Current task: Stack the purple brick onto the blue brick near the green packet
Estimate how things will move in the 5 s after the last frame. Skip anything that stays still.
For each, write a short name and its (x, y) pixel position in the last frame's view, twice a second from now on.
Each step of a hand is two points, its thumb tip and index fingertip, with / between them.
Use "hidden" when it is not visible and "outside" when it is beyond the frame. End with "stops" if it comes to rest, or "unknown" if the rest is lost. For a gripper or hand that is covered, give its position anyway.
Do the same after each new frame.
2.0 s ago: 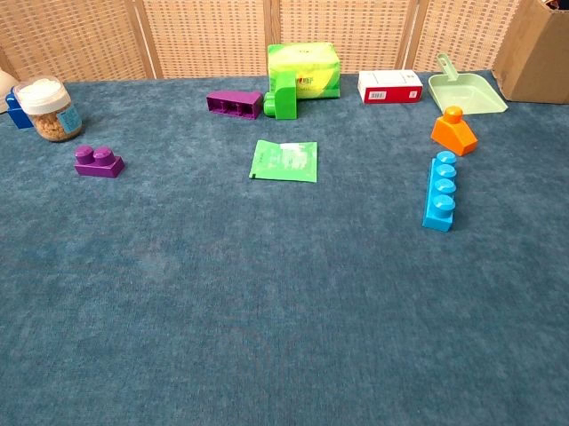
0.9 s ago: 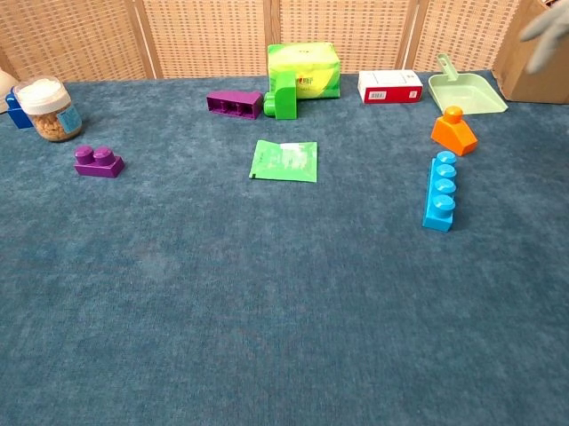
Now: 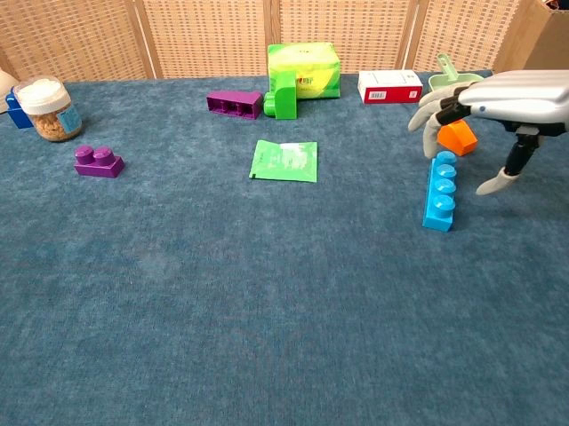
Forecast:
light blue four-stud brick: (441, 193) (441, 193) (441, 193) (441, 193) (442, 193) (451, 195) (451, 192) (433, 194) (405, 196) (351, 195) (305, 204)
right robot hand: (478, 192)/(430, 155) (468, 195)/(418, 162) (468, 200)/(416, 170) (469, 205)/(420, 179) (470, 209)/(428, 185) (469, 211)/(436, 190) (470, 207)/(437, 185) (455, 209)/(420, 185) (433, 211)/(393, 189) (376, 209)/(339, 188) (328, 217)/(290, 198)

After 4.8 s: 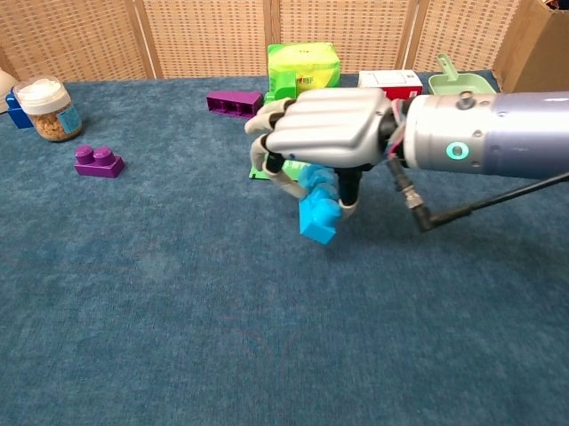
light blue four-stud brick: (318, 202) (284, 207) (268, 210) stops
right robot hand: (341, 216)/(304, 195) (307, 220)/(270, 202) (289, 222)/(253, 206) (287, 223)/(245, 206) (294, 212)/(233, 188) (340, 164)/(278, 127) (444, 121)/(397, 72) outside outside outside outside

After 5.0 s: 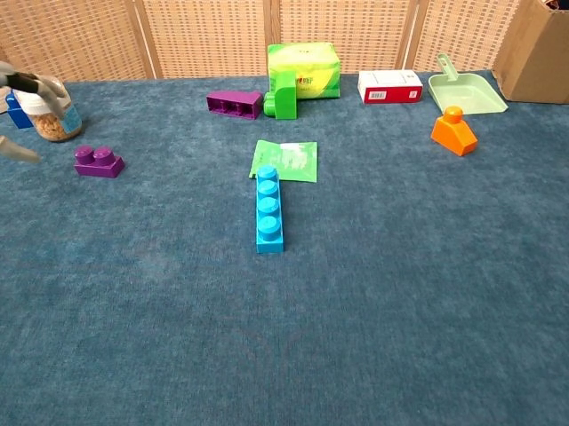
purple two-stud brick: (99, 163) (99, 163) (99, 163) (96, 163) (95, 154) (101, 138) (146, 144) (186, 165) (216, 177) (244, 197) (252, 202)
left robot hand: (37, 159)/(62, 117) (72, 167)/(91, 132) (90, 172)/(103, 144) (89, 168)/(97, 149) (88, 157)/(92, 141) (92, 142)/(96, 125) (132, 147)/(141, 129) (169, 165)/(184, 150) (198, 174)/(214, 162) (229, 194)/(244, 183) (239, 199)/(253, 188)

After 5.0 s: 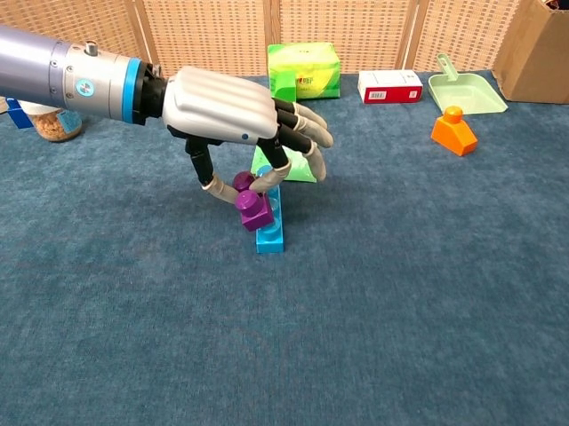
purple two-stud brick: (252, 202) (261, 204) (265, 205) (270, 203) (274, 202) stops
left robot hand: (239, 199)/(253, 188) (248, 201)/(262, 190) (252, 202)/(266, 191) (258, 198)/(273, 190) (264, 194)/(286, 189) (264, 185)/(296, 180) (268, 179)/(310, 160) (277, 177)/(318, 155) (288, 199)/(329, 171) (299, 225)/(339, 190) (300, 236)/(340, 199)

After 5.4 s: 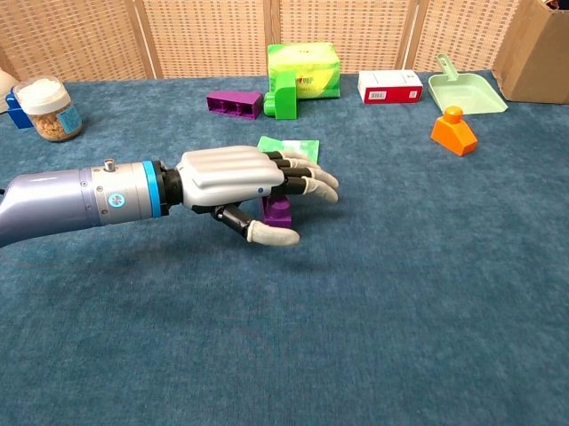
left robot hand: (297, 238)/(336, 201) (307, 224)/(347, 184) (316, 229)/(353, 190) (318, 239)/(352, 200) (317, 236)/(352, 195) (318, 229)/(355, 187) (325, 235)/(359, 195) (319, 242)/(353, 201) (311, 246)/(347, 204) (309, 251)/(346, 208) (315, 253)/(355, 206)

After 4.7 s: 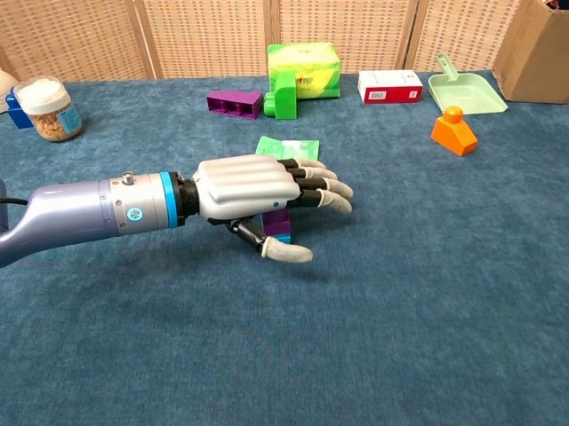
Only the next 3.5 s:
left robot hand: (311, 256)/(349, 211) (319, 249)/(359, 201) (311, 268)/(355, 216) (306, 271)/(349, 219) (320, 211)/(360, 165) (252, 114)/(293, 77) outside outside

